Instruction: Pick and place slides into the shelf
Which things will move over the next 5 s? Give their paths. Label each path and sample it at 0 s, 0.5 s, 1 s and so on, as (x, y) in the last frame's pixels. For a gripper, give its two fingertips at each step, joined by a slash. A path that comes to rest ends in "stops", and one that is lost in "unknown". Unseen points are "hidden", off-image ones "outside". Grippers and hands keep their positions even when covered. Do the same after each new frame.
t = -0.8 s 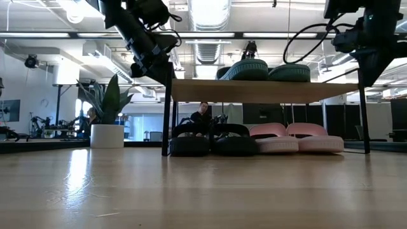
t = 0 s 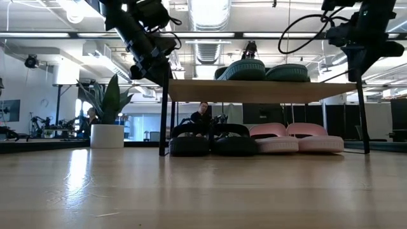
robot's left gripper: (172, 88)/(172, 88) (174, 94)/(174, 94) (172, 93)/(172, 93) (164, 88)/(164, 88) (178, 19)/(178, 19) outside (169, 2)/(169, 2) outside outside outside (128, 4)/(128, 4)
robot's right gripper: (352, 81)/(352, 81) (359, 81)/(359, 81) (362, 78)/(362, 78) (366, 76)/(366, 76) (336, 40)/(336, 40) outside (373, 8)/(373, 8) (362, 10)/(362, 10) (345, 5)/(345, 5) (349, 1)/(348, 1) (356, 17)/(356, 17)

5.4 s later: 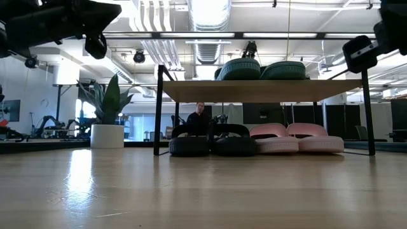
robot's left gripper: (119, 4)/(119, 4) (115, 19)/(115, 19) (104, 14)/(104, 14) (106, 43)/(106, 43) (106, 49)/(106, 49) stops
robot's right gripper: (381, 12)/(380, 12) (390, 14)/(389, 14) stops

